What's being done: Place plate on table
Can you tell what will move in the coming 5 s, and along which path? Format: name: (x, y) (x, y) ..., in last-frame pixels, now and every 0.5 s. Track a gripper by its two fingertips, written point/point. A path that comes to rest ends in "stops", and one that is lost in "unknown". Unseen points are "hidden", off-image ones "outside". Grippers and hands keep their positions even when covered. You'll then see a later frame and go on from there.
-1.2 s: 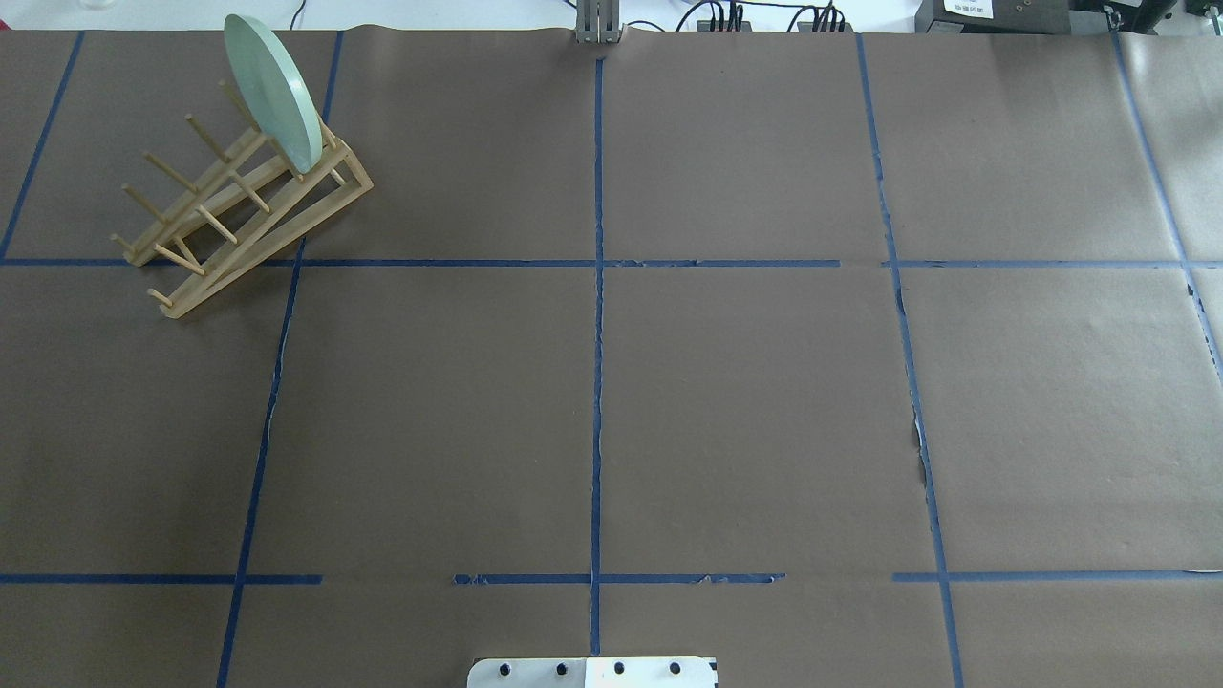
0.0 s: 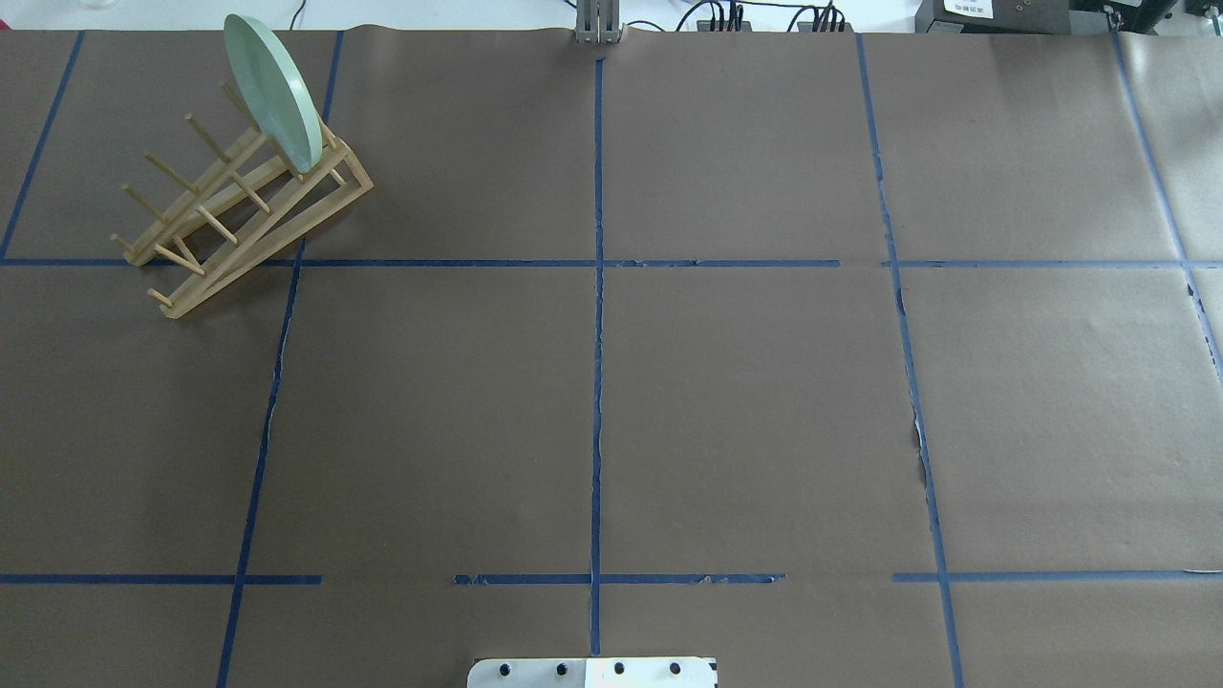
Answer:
pale green plate: (273, 94) (273, 94) (273, 94) (272, 92) (268, 87) (264, 81) (310, 102) (364, 128) (411, 163) (409, 249) (408, 336)
black robot gripper: outside outside (75, 51)/(91, 37) (155, 50)/(197, 28) (188, 39)/(219, 20) (220, 28)/(241, 13) (282, 43)/(307, 32) (348, 63)/(380, 56) (406, 92)/(443, 88) (412, 181)/(438, 176) (419, 269)/(432, 264)

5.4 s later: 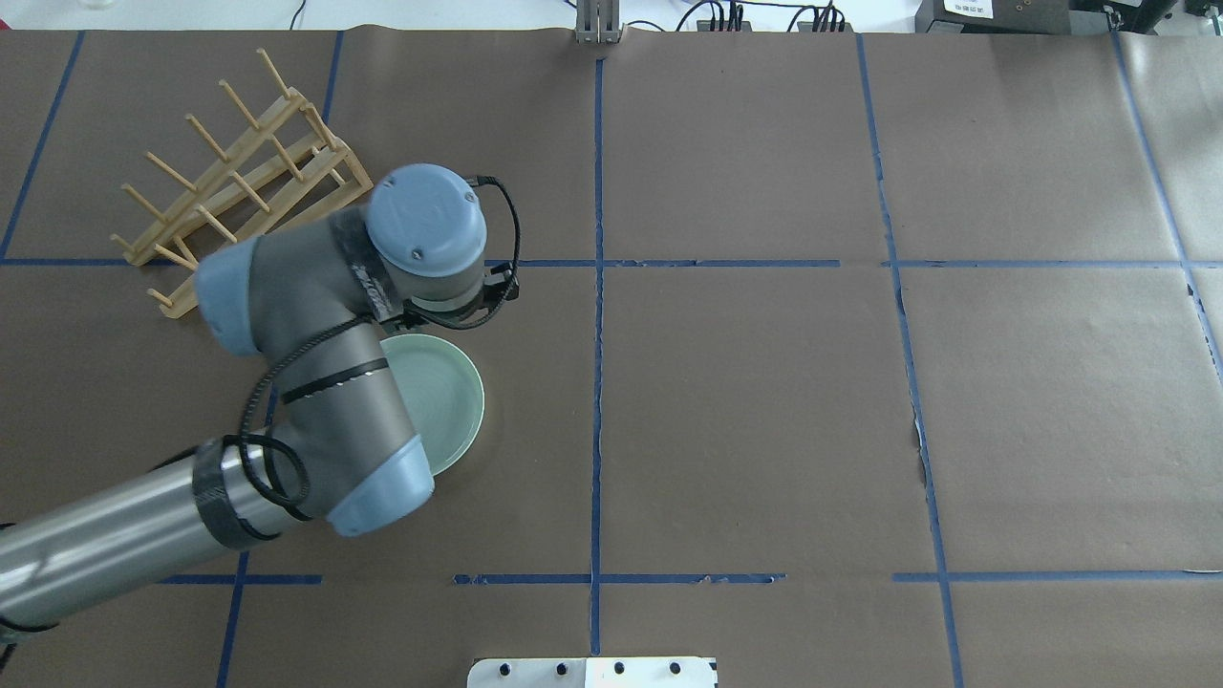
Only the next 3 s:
black robot gripper: (424, 344)/(428, 338) (250, 147)/(259, 123) outside outside outside outside outside

